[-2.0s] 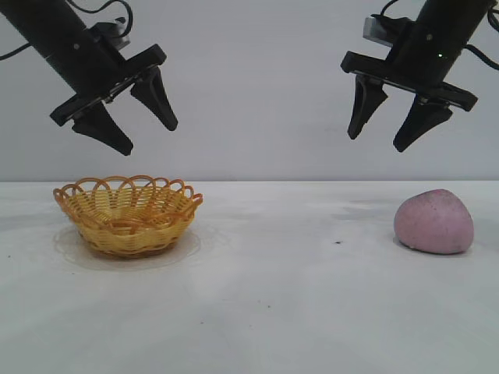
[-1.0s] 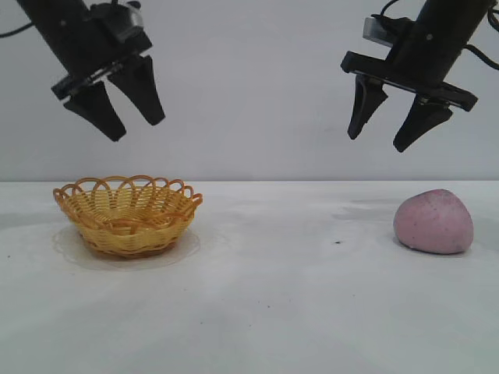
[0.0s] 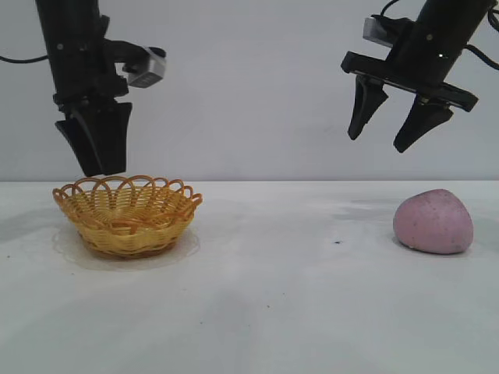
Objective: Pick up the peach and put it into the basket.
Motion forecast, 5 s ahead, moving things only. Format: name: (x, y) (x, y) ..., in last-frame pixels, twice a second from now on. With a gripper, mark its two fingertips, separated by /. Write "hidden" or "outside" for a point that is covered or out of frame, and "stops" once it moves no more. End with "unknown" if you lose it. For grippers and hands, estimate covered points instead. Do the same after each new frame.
yellow wicker basket: (128, 217) (128, 217) (172, 200) (213, 155) (232, 164) (250, 186) (259, 213) (257, 218) stops
left gripper: (94, 175)/(115, 172) (96, 193)/(117, 201) (122, 183)/(139, 185) (147, 152)/(159, 141) (160, 167)/(172, 152) (174, 193)/(185, 175) (175, 215)/(204, 193) (141, 198)/(197, 176) (97, 176)/(154, 159) (38, 155)/(46, 153) outside

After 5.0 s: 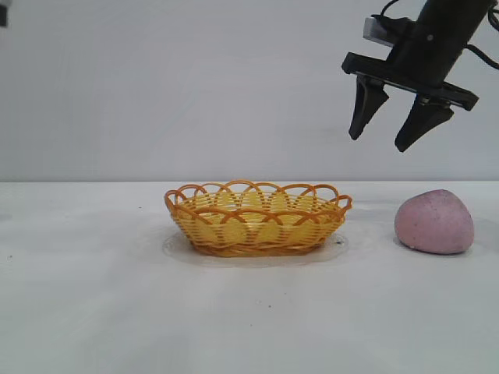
right gripper: (353, 139)/(400, 150) (355, 140)/(402, 151) (355, 140)/(402, 151) (355, 141)/(403, 152) (357, 143)/(405, 153) (359, 145)/(406, 155) (375, 144)/(423, 153) (405, 140)/(454, 149) (407, 145)/(450, 148) (410, 189)/(450, 187) (419, 210)/(446, 204)

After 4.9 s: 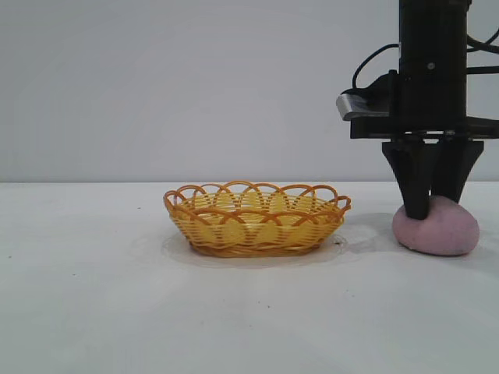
pink peach: (436, 226) (437, 182) (347, 127) (254, 170) (254, 199) (247, 209) stops
right gripper: (416, 218)/(446, 212) (429, 169)/(441, 162) (343, 111)/(362, 103) (252, 156)/(269, 149) (246, 183)/(275, 178) (251, 161)/(312, 158) (374, 126)/(434, 126) (449, 117)/(497, 117) (478, 62)/(497, 62) outside outside

